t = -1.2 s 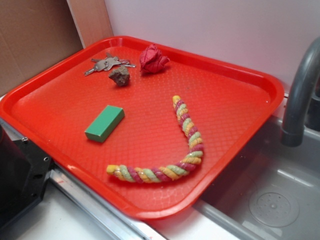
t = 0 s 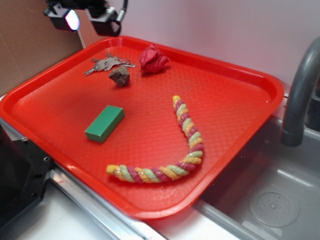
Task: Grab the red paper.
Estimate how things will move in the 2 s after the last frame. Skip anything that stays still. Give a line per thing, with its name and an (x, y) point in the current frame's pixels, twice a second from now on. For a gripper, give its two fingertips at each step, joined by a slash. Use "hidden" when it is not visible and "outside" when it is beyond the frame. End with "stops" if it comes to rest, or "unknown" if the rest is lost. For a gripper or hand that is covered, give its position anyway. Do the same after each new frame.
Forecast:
crumpled red paper: (153, 59) (153, 59) (153, 59) (156, 59) (160, 57)
robot's right gripper: (79, 31)/(111, 34) (86, 31)/(118, 34) (107, 35)/(137, 42) (146, 52)/(171, 60) (166, 58)/(185, 62)

